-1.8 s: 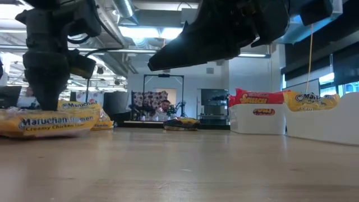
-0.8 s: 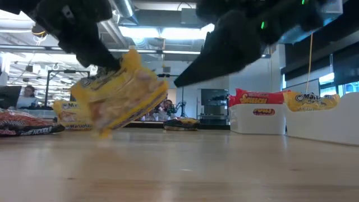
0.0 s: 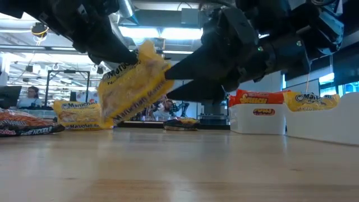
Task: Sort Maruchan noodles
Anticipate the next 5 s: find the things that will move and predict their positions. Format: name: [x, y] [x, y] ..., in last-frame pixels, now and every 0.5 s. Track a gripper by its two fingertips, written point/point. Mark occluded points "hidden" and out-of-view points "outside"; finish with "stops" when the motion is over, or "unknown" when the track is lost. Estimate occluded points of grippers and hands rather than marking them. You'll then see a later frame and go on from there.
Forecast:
yellow Maruchan ramen packet: [135, 86] [140, 83] [145, 80] [149, 76] [152, 71] [157, 63] [171, 42] [184, 21] [193, 4] [181, 0] [166, 0]
robot's left gripper: [137, 62]/[137, 62] [140, 57]/[140, 57] [146, 58]/[146, 58] [149, 50]/[149, 50] [150, 49]/[150, 46] [143, 27]/[139, 14] [124, 38]/[116, 26] [147, 48]/[145, 34] [168, 43]/[167, 22] [174, 17]/outside [172, 4]/outside
robot's right gripper: [165, 77]/[168, 97] [159, 77]/[168, 95] [155, 74]/[162, 90] [155, 74]/[164, 88] [159, 83]/[162, 88] [165, 71]/[168, 76] [202, 31]/[202, 37] [228, 9]/[223, 20] [197, 3]/[194, 14] outside outside

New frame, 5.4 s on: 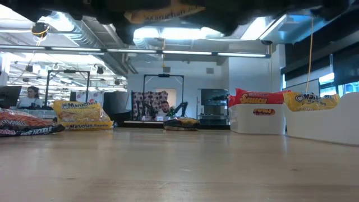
yellow Maruchan ramen packet: [165, 0] [165, 22] [169, 25] [171, 32] [174, 40] [183, 55] [193, 66] [233, 68] [294, 70] [334, 82] [339, 105]
robot's left gripper: [171, 12]/[169, 2] [161, 56]/[158, 52] [165, 61]/[163, 57] [164, 65]/[163, 62] [164, 71]/[164, 68] [163, 68]/[163, 64] [164, 67]/[163, 64] [153, 81]/[152, 78] [148, 83]/[146, 81] stops
robot's right gripper: outside/[179, 16] [232, 3]/[223, 25] outside outside/[165, 16] [169, 23]/[172, 38] [170, 50]/[172, 56] [174, 55]/[174, 56] [232, 42]/[230, 44] [293, 54]/[289, 54] [335, 84]/[328, 83] [330, 112]/[324, 109]

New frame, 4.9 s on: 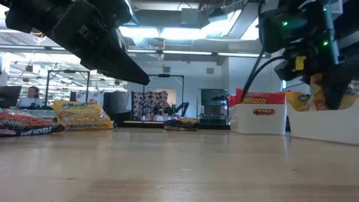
yellow Maruchan ramen packet: [340, 103] [332, 111] [327, 110] [325, 111] stops
yellow Maruchan ramen packet: [314, 113] [307, 113] stops
white plastic bin: [334, 122] [328, 121] stops
robot's left gripper: [149, 82]/[148, 80] [149, 82]/[147, 80] [148, 83]/[145, 81] [148, 83]/[145, 81] [148, 83]/[145, 80] [152, 77]/[150, 73] [150, 70]/[150, 63] [109, 70]/[113, 69] [84, 94]/[90, 96] [79, 107]/[84, 109] [87, 112]/[87, 112]
robot's right gripper: [334, 109]/[328, 107] [322, 118]/[314, 113] [312, 106]/[301, 98] [298, 106]/[288, 97] [293, 87]/[284, 82] [243, 74]/[241, 73] [212, 71]/[211, 81] [201, 92]/[201, 97] [193, 98]/[194, 103] stops

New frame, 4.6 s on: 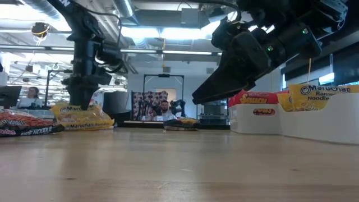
yellow Maruchan ramen packet: [82, 117] [85, 119] [98, 122] [113, 125] [127, 128] [135, 131] [140, 130] [151, 127] [159, 125] [165, 124] [167, 122]
robot's left gripper: [78, 110]/[84, 110] [89, 112]/[89, 112] [105, 109]/[105, 109] [128, 107]/[128, 107] [158, 109]/[157, 106] [143, 88]/[139, 79] [117, 126]/[109, 127] [123, 140]/[116, 144] [128, 137]/[123, 141] [133, 133]/[128, 137] [137, 130]/[132, 133]
robot's right gripper: [193, 99]/[194, 103] [193, 99]/[194, 103] [191, 94]/[192, 99] [190, 85]/[192, 93] [199, 74]/[199, 86] [182, 69]/[189, 85] [161, 102]/[172, 123] [158, 111]/[167, 142] [158, 109]/[168, 148] [155, 103]/[167, 146] [155, 113]/[161, 138]

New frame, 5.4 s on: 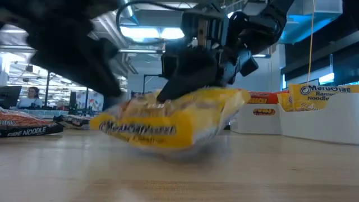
yellow Maruchan ramen packet: [324, 111] [324, 111] [324, 111] [324, 111] [323, 111] [322, 111] [318, 112] stops
yellow Maruchan ramen packet: [171, 120] [226, 90] [321, 43] [329, 65] [338, 87] [343, 106] [335, 111] [332, 113] stops
robot's left gripper: [121, 96]/[113, 96] [99, 85]/[88, 84] [103, 82]/[92, 80] [108, 80]/[99, 79] [111, 81]/[103, 80] [111, 81]/[103, 80] [110, 81]/[101, 81] [108, 82]/[98, 81] [106, 83]/[96, 82] [107, 82]/[97, 80] [90, 48]/[76, 41]
robot's right gripper: [159, 102]/[162, 121] [212, 74]/[211, 88] [308, 35]/[299, 46] [349, 57]/[338, 60] [343, 84]/[332, 82] [332, 102]/[320, 99] [326, 110]/[315, 106] [327, 113]/[310, 105] [320, 102]/[301, 92] [320, 88]/[304, 82] [253, 38]/[243, 47]

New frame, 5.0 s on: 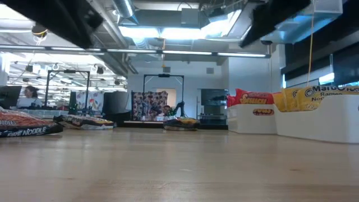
yellow Maruchan ramen packet: hidden hidden hidden hidden hidden hidden hidden hidden [188, 98] [200, 128] [200, 128]
robot's left gripper: [90, 48]/[76, 41] outside outside outside outside outside outside outside [157, 57]/[155, 57] [120, 84]/[105, 88] [145, 87]/[136, 91]
robot's right gripper: [253, 38]/[243, 47] [245, 11]/[230, 32] [243, 10]/[229, 31] [243, 11]/[229, 32] [240, 14]/[228, 33] [234, 55]/[226, 65] [232, 58]/[224, 67] [231, 53]/[223, 64] [235, 52]/[224, 65] [233, 59]/[224, 72] [219, 108]/[214, 113]

